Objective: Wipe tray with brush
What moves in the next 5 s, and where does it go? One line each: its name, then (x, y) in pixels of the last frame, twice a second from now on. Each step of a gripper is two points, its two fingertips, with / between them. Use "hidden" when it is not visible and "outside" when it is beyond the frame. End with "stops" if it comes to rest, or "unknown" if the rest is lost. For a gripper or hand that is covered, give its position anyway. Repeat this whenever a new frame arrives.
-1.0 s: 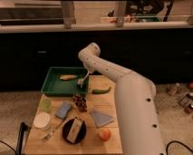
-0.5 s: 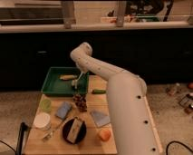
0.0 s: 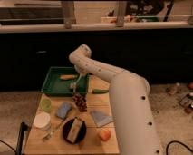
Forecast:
white dish brush: (75, 83) (82, 82) (80, 80) (75, 82) (77, 85) (81, 81) (78, 81) (75, 83) (79, 83) (79, 82) (76, 82)
robot's right gripper: (82, 75)/(81, 74) (89, 73)/(88, 73) (87, 71)/(86, 70) (82, 74)/(82, 73) (84, 76)/(83, 76) (89, 71)/(88, 71) (85, 71)/(84, 70) (82, 75)/(81, 74) (87, 74)/(87, 74) (89, 72)/(88, 71) (85, 72)/(84, 71)

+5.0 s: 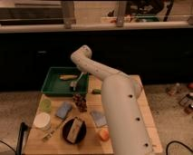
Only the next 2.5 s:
white dish brush: (76, 82) (74, 86) (80, 85) (80, 83) (79, 82) (79, 81)
green tray: (66, 81) (66, 81) (70, 82) stops
toy corn cob: (68, 77) (68, 77) (71, 77) stops
robot's right gripper: (85, 72)/(84, 71) (83, 78)/(82, 78) (88, 77)/(87, 76) (90, 73)/(90, 73) (90, 72)/(89, 71) (86, 72)/(85, 72)

